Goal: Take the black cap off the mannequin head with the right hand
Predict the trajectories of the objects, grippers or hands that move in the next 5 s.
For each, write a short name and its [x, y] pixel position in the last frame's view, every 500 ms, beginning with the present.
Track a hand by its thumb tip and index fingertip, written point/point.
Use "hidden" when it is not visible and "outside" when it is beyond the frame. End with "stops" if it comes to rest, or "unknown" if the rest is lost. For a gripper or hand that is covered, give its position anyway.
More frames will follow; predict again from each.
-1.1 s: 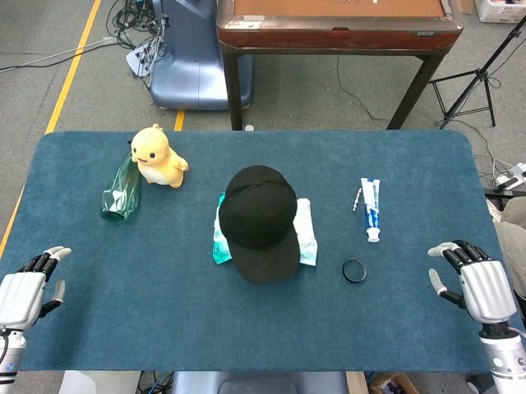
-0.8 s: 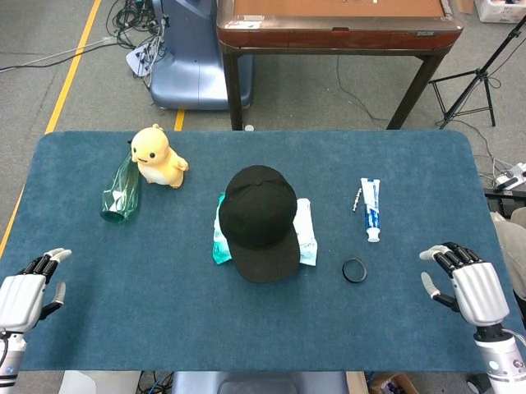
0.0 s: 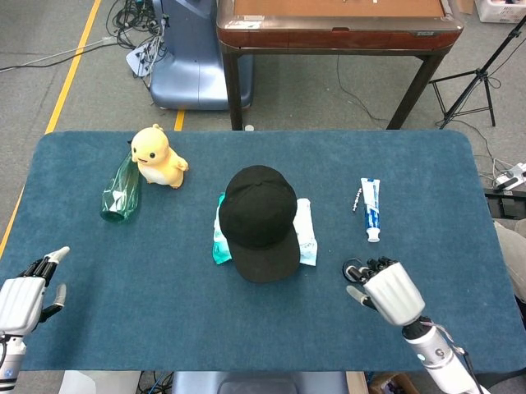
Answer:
black cap: [260, 222] [260, 222] [260, 222] [259, 220] [260, 219] [260, 216] [260, 212] [264, 207] [269, 199] [269, 189] [267, 178]
right hand: [348, 288]/[348, 270] [302, 284]/[298, 268] [284, 277]/[279, 261] [279, 272]/[274, 250] [274, 268]/[274, 240] [270, 258]/[266, 239] [274, 250]/[271, 232] [286, 238]/[285, 219] [298, 223]/[299, 203] [299, 209]/[301, 189] [294, 196]/[295, 176]

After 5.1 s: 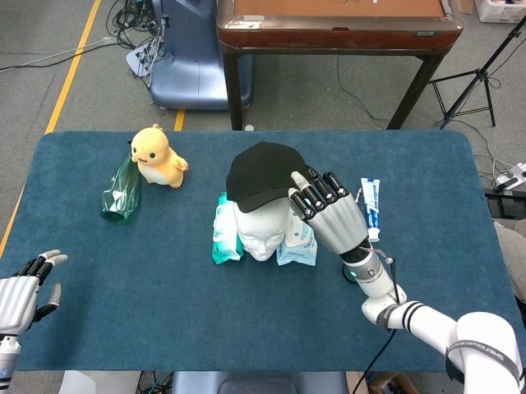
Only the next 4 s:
black cap: [267, 176] [270, 164] [288, 148] [329, 145] [371, 171] [385, 204] [387, 227] [389, 235] [389, 235]
right hand: [293, 194]/[294, 173] [291, 182]/[292, 163] [303, 165]/[307, 147] [338, 165]/[344, 147] [368, 193]/[374, 177] [377, 231]/[382, 216] [370, 272]/[367, 243] [386, 287]/[384, 252] [429, 276]/[439, 242]

